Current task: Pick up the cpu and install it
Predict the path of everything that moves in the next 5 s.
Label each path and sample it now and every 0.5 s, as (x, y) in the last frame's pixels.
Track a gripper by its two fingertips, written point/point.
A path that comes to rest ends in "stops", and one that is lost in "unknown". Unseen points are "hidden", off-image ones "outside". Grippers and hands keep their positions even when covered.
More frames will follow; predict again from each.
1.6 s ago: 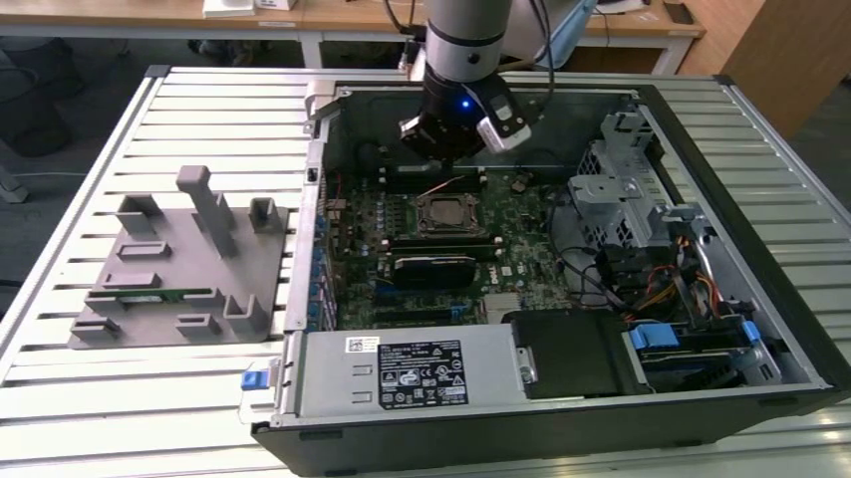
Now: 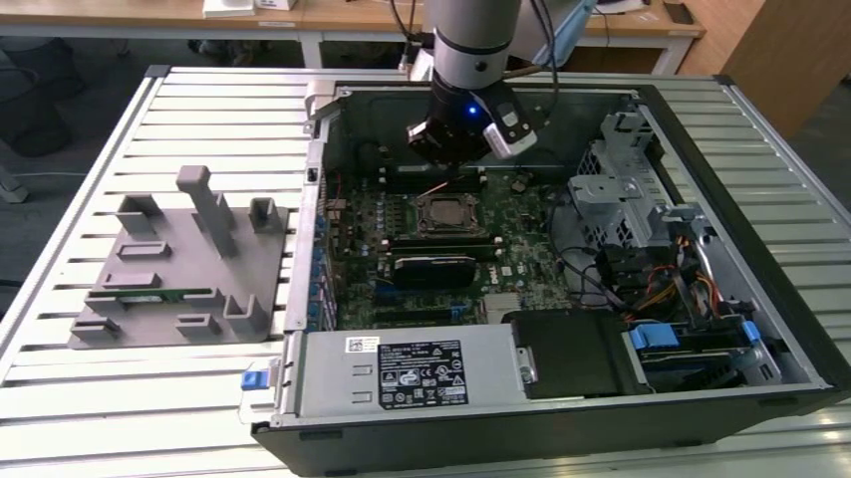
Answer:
gripper: (449, 182)/(448, 182) (450, 183)/(450, 183) (452, 185)/(451, 185) (453, 188)/(453, 188) (454, 190)/(453, 190) (454, 193)/(454, 193) (454, 195)/(454, 195) stops

